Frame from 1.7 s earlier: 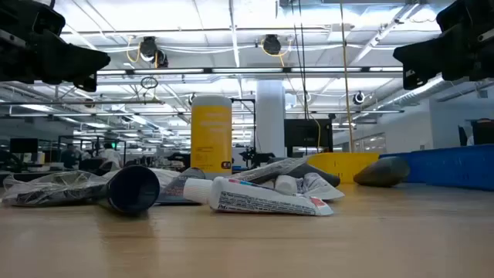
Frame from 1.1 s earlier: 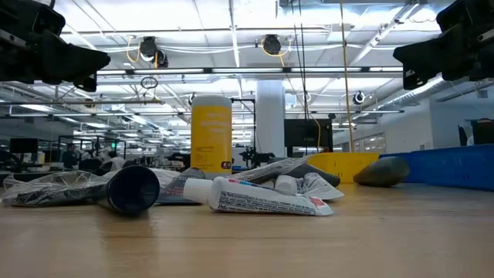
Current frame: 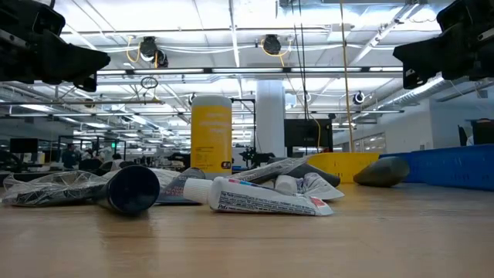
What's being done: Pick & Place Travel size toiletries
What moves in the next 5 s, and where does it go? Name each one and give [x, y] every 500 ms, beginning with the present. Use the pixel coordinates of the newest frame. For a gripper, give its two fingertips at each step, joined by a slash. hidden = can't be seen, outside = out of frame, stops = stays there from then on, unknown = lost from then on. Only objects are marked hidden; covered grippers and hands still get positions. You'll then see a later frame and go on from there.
dark gray bottle: [312, 175] [312, 175] [312, 175] [312, 175] [312, 175] [307, 133] [312, 119] [333, 148] hidden hidden hidden
robot's right gripper: [393, 66]/[393, 66] [399, 36]/[399, 36] [324, 79]/[323, 80] [295, 134]/[290, 137] [302, 176]/[293, 175] [286, 149]/[287, 149] [304, 121]/[318, 121] [322, 149]/[338, 148] [326, 156]/[343, 155] [328, 159]/[345, 158] [315, 129]/[329, 129]

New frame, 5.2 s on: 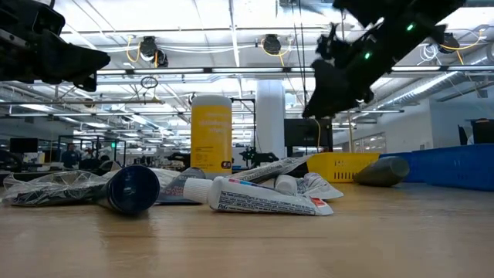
white plastic packet: [316, 187] [316, 187] [311, 187] [301, 186] [309, 188] [318, 189] [326, 190] [338, 189] [349, 188] [363, 169] [381, 125]
black comb in clear wrapper: [266, 171] [266, 171] [265, 170] [261, 168] [260, 166] [258, 163] [258, 162] [266, 167] [273, 172] [281, 175] [288, 178]
small white tube: [278, 187] [278, 187] [273, 187] [264, 186] [262, 186] [260, 186] stops
robot's right gripper: [305, 114]/[316, 116] [287, 92]/[292, 112] [313, 132]/[322, 148] [312, 178]/[317, 187] [290, 116]/[299, 137] [291, 173]/[299, 185] [318, 179]/[319, 183] [324, 143]/[324, 153] [352, 182]/[349, 184] [346, 175]/[346, 175] [365, 112]/[365, 112]

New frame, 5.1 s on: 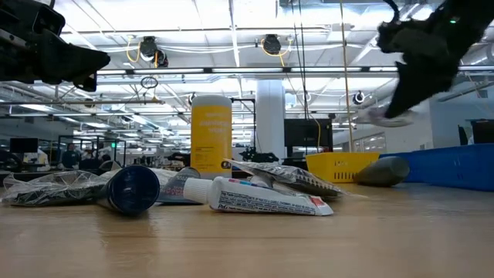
black comb in clear wrapper: [289, 178] [290, 179] [292, 179] [292, 179] [292, 179] [292, 179] [292, 179] [292, 179] [292, 179] [298, 181] [306, 182]
robot's right gripper: [386, 111]/[386, 111] [458, 129]/[458, 129] [471, 161]/[472, 161] [468, 162]/[473, 162] [442, 142]/[455, 145] [401, 100]/[407, 107] outside/[356, 21] [301, 45]/[295, 65] [287, 98]/[283, 122] [284, 150]/[273, 170] [287, 171]/[280, 178]

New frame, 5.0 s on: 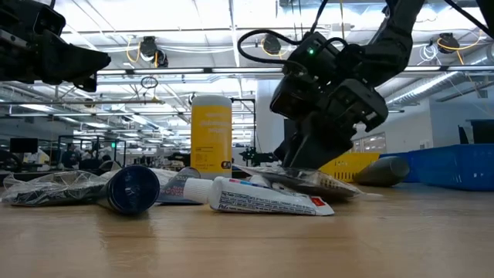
black comb in clear wrapper: [306, 182] [313, 170] [313, 179] [311, 184] [316, 186] [325, 174] [334, 140] [354, 117] [396, 135] [405, 153] hidden
robot's right gripper: [287, 171]/[280, 178] [286, 152]/[286, 152] [295, 153]/[295, 153] [294, 164]/[294, 165] [284, 152]/[278, 166] [286, 178]/[276, 185] [274, 151]/[274, 152] [345, 98]/[345, 98] [395, 122]/[395, 122] [401, 137]/[401, 137] [386, 135]/[397, 131]

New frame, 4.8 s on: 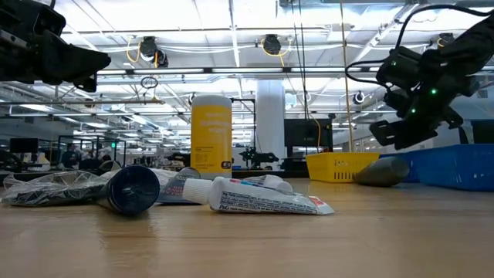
dark blue-gray tube: [182, 188] [182, 188] [182, 188] [182, 188] [182, 188] [203, 182] [237, 174] [249, 182] [250, 182] [289, 148] [328, 114]
robot's right gripper: [400, 142]/[405, 140] [359, 110]/[370, 109] [314, 75]/[318, 79] [223, 76]/[225, 82] [170, 139]/[186, 144] [185, 162]/[206, 159] [227, 166]/[238, 150] [249, 163]/[260, 152] [262, 181]/[253, 176] [272, 186]/[270, 184] [401, 80]/[403, 90]

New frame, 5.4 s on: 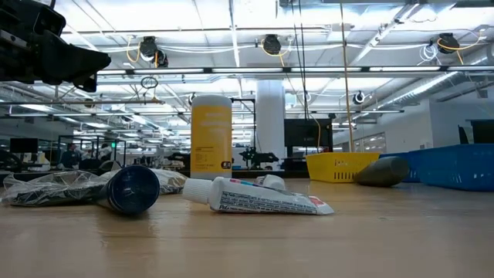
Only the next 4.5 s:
small white tube: [269, 185] [269, 185] [269, 185] [269, 185] [269, 185] [269, 185] [269, 185] [282, 169] [298, 150] [314, 130]
robot's right gripper: outside outside outside [422, 12]/[436, 49] [310, 10]/[307, 39] [274, 87]/[274, 100] [282, 138]/[258, 151] [292, 188]/[255, 178] [283, 196]/[269, 192] [304, 139]/[302, 140]

